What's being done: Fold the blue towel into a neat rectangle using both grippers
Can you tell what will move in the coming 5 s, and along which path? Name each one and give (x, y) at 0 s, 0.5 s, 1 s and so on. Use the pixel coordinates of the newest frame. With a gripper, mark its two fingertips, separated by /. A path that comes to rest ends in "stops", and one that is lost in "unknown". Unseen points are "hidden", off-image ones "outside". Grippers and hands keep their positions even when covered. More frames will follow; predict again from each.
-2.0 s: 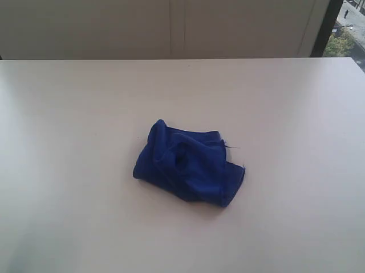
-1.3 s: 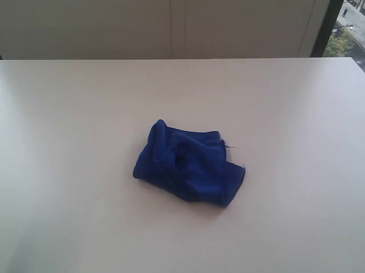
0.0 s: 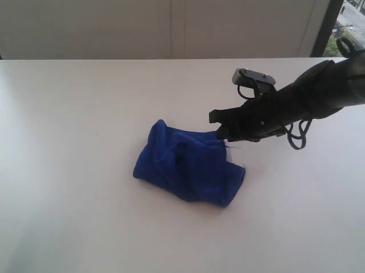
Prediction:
robot's left gripper: outside outside outside outside outside outside outside (19, 133)/(21, 133) (169, 121)/(170, 122) (186, 138)/(197, 149) (187, 147)/(196, 157)
robot's right gripper: (216, 136)/(227, 138) (218, 136)/(228, 138) (216, 146)/(219, 147) (215, 120)/(216, 120) (209, 130)/(209, 130) (208, 131)/(209, 131) (208, 131)/(208, 131) (209, 130)/(209, 130) (218, 148)/(219, 148) (219, 153)/(219, 153) (219, 153)/(219, 153)

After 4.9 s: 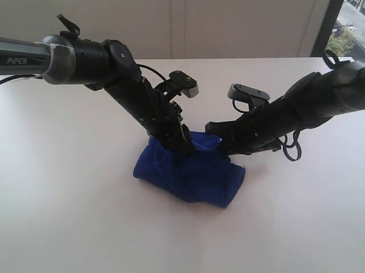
blue towel: (188, 165) (187, 158) (165, 122) (176, 176) (185, 212) (184, 185) (185, 205) (185, 222) (180, 211) (178, 200) (177, 190)
robot's left gripper: (186, 147)/(196, 158) (181, 109)/(183, 110) (64, 51)/(66, 52) outside outside outside outside outside (5, 119)/(8, 119) (30, 108)/(33, 108) (38, 119)/(41, 119)
robot's right gripper: (219, 153)/(219, 153) (224, 132)/(224, 132) (269, 69)/(270, 69) outside outside (347, 98)/(348, 98) outside outside (331, 118)/(332, 118) (319, 113)/(320, 113) (313, 121)/(314, 121)

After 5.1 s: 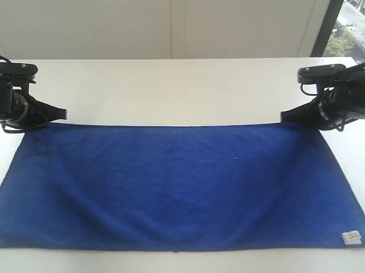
robot's left gripper: (38, 119)/(41, 119) (18, 107)/(45, 108) (51, 91)/(53, 91) (56, 119)/(58, 119) (56, 121)/(58, 121) (57, 99)/(59, 99) (44, 98)/(45, 98) outside (37, 160)/(39, 160) (20, 194)/(22, 195) (0, 232)/(3, 232)
robot's right gripper: (311, 122)/(312, 122) (318, 110)/(341, 109) (318, 109)/(318, 109) (316, 127)/(316, 127) (319, 139)/(319, 139) (322, 116)/(322, 116) (323, 116)/(323, 116) (322, 132)/(322, 132) (321, 132)/(321, 132) (327, 174)/(327, 174) (331, 212)/(331, 212)

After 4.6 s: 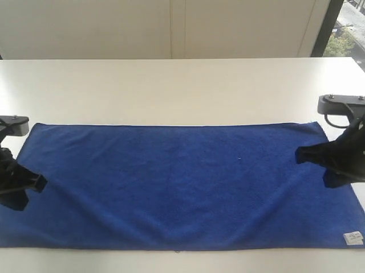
robot's left gripper: (18, 202)/(20, 203) outside/(1, 236) outside outside (3, 210)/(5, 210) outside outside outside stops
robot's right gripper: (325, 182)/(326, 182) (331, 214)/(331, 214) (342, 218)/(342, 218) (339, 212)/(339, 212) (341, 168)/(341, 168) (339, 152)/(339, 152) outside (351, 151)/(353, 151) (325, 165)/(348, 164) (320, 171)/(345, 169) (324, 174)/(349, 171)

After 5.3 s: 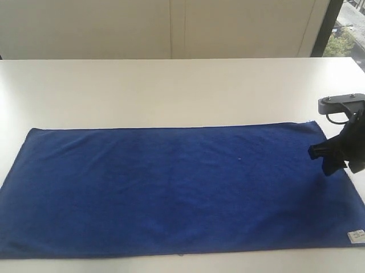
blue towel: (176, 191) (180, 191) (219, 190) (229, 187) (191, 187) (155, 190) (142, 185) (138, 188) (138, 191) (156, 183) (185, 171)
robot's right gripper: (324, 172)/(350, 169) (332, 176)/(335, 176) outside (364, 139)/(364, 139) (245, 109)/(246, 109) (108, 179)/(108, 179) (105, 110)/(106, 110) (72, 176)/(75, 174) (164, 132)/(165, 132) (190, 128)/(190, 128) (250, 133)/(250, 133)

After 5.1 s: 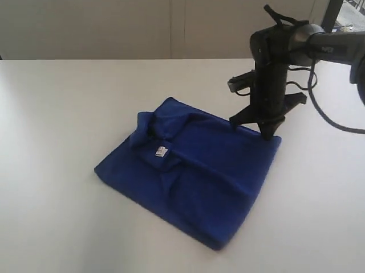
blue towel: (191, 169) (204, 179) (204, 179) (210, 170) (215, 161) (232, 156) (232, 156) (232, 156) (202, 170) (197, 170) (197, 170)
robot's right gripper: (264, 141)/(264, 141) (284, 138)/(284, 138) (209, 123)/(209, 123) (205, 128)/(205, 128) (230, 123)/(230, 123) (254, 115)/(254, 115) (197, 135)/(198, 135) (182, 167)/(182, 167) (151, 179)/(151, 179) (148, 153)/(148, 152) (229, 117)/(229, 117)

